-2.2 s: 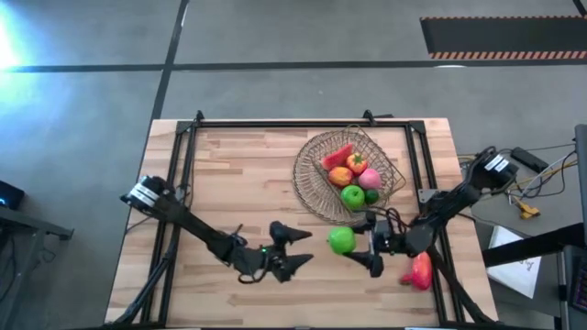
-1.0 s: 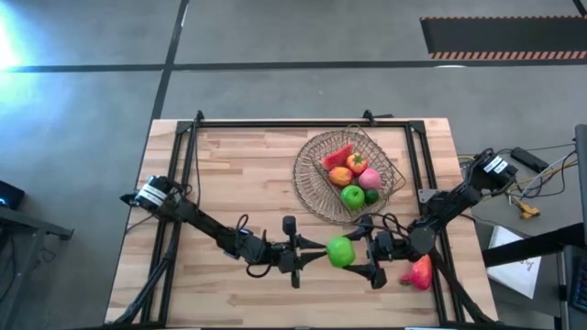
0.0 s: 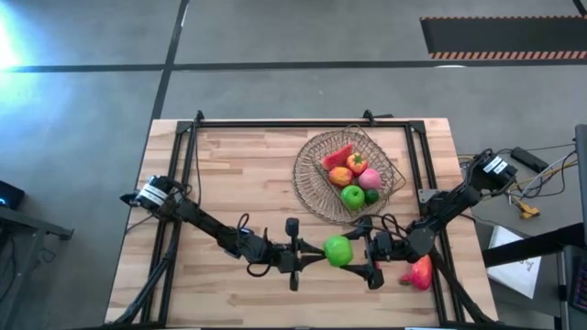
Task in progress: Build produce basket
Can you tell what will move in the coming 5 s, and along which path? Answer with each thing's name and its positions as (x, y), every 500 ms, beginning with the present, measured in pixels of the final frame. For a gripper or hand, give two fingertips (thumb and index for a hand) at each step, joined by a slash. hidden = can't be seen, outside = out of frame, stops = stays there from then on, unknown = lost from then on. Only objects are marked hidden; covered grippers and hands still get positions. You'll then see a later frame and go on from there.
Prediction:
green apple: (338, 250) (333, 245) (334, 207) (348, 158) (349, 151) stops
robot's left gripper: (327, 253)/(327, 256) (326, 251)/(326, 251) (317, 213)/(317, 213) (344, 152)/(344, 152) (344, 149)/(344, 149) (342, 145)/(344, 148) (334, 148)/(334, 154) (305, 204)/(305, 211) (290, 221)/(289, 228) (286, 214)/(287, 221) (286, 214)/(287, 221)
robot's right gripper: (339, 262)/(336, 237) (336, 258)/(336, 233) (357, 233)/(365, 211) (359, 232)/(369, 210) (361, 246)/(369, 224) (362, 248)/(370, 226) (362, 248)/(370, 226) (360, 250)/(367, 226) (353, 268)/(362, 246) (362, 264)/(368, 248) (364, 254)/(365, 253)

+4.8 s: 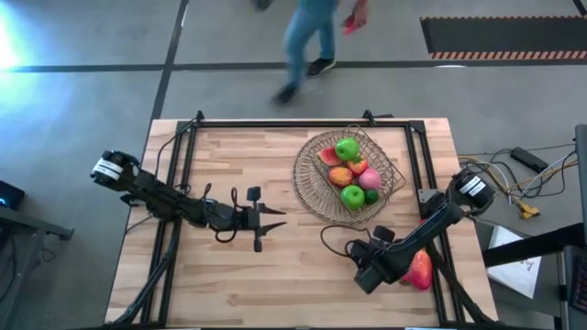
red strawberry: hidden (350, 244) (350, 195) hidden hidden (367, 182) (383, 192) hidden hidden (383, 192) (383, 192)
human hand: (352, 21)/(356, 28) (165, 89)/(160, 97) (51, 182)/(50, 195) outside outside outside outside outside outside outside outside
robot's right gripper: (365, 258)/(368, 251) (353, 243)/(353, 243) (356, 191)/(356, 191) (378, 178)/(378, 178) (384, 177)/(384, 177) (383, 176)/(383, 176) (378, 176)/(382, 172) (362, 200)/(366, 194) (397, 240)/(399, 238) (411, 236)/(417, 230) (411, 238)/(417, 233)

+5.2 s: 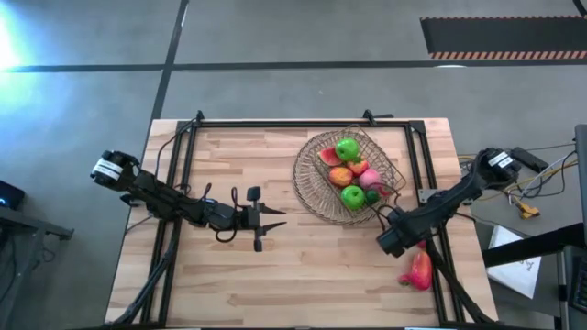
red strawberry: (420, 242) (421, 244) hidden hidden hidden hidden hidden hidden (338, 189) stops
robot's right gripper: (411, 240)/(417, 235) (419, 242)/(421, 240) (404, 237)/(404, 236) (357, 205)/(357, 205) (342, 177)/(342, 177) (335, 180)/(335, 180) (336, 181)/(340, 174) (356, 214)/(359, 208) (385, 270)/(387, 263) (410, 301)/(410, 288) (404, 285)/(404, 279)

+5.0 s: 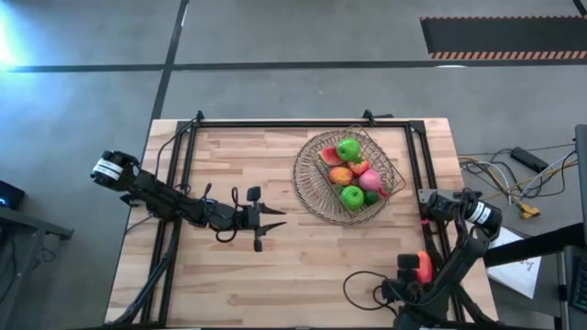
robot's right gripper: (404, 284)/(404, 279) (397, 284)/(397, 278) (402, 274)/(402, 268) (402, 268)/(402, 268) (364, 226)/(364, 226) (363, 172)/(363, 172) (356, 165)/(356, 165) (357, 168)/(358, 166) (357, 170)/(361, 165) (364, 222)/(365, 221) (407, 272)/(408, 271)

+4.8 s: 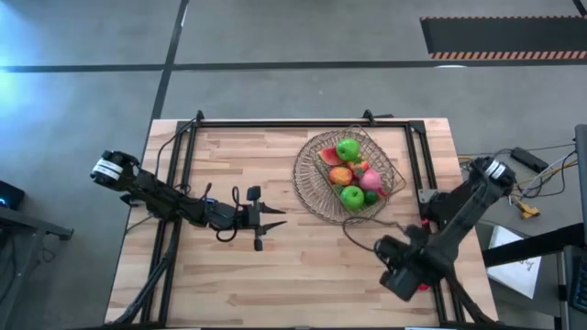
red-orange mango: (421, 270) hidden (426, 274) (416, 277) (393, 275) hidden (367, 179) (370, 182) stops
robot's right gripper: (393, 258)/(393, 258) (409, 274)/(416, 266) (417, 273)/(433, 260) (410, 282)/(423, 268) (377, 278)/(383, 265) (335, 204)/(341, 189) (347, 181)/(350, 167) (357, 187)/(358, 172) stops

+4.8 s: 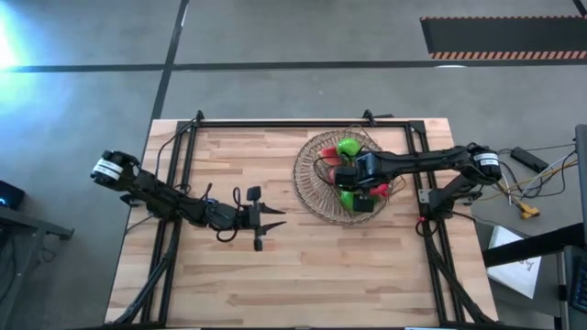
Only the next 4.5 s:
robot's left gripper: (286, 214)/(286, 221) (286, 214)/(286, 221) (286, 214)/(286, 221) (286, 214)/(286, 221) (286, 214)/(286, 221) (286, 213)/(287, 220) (287, 211)/(287, 218) (272, 181)/(274, 186) (243, 178)/(243, 179) (234, 192)/(234, 192)
robot's right gripper: (358, 192)/(360, 173) (361, 189)/(365, 170) (365, 185)/(366, 178) (370, 178)/(370, 178) (369, 198)/(369, 198) (365, 203)/(365, 203) (384, 190)/(384, 190) (375, 199)/(375, 199) stops

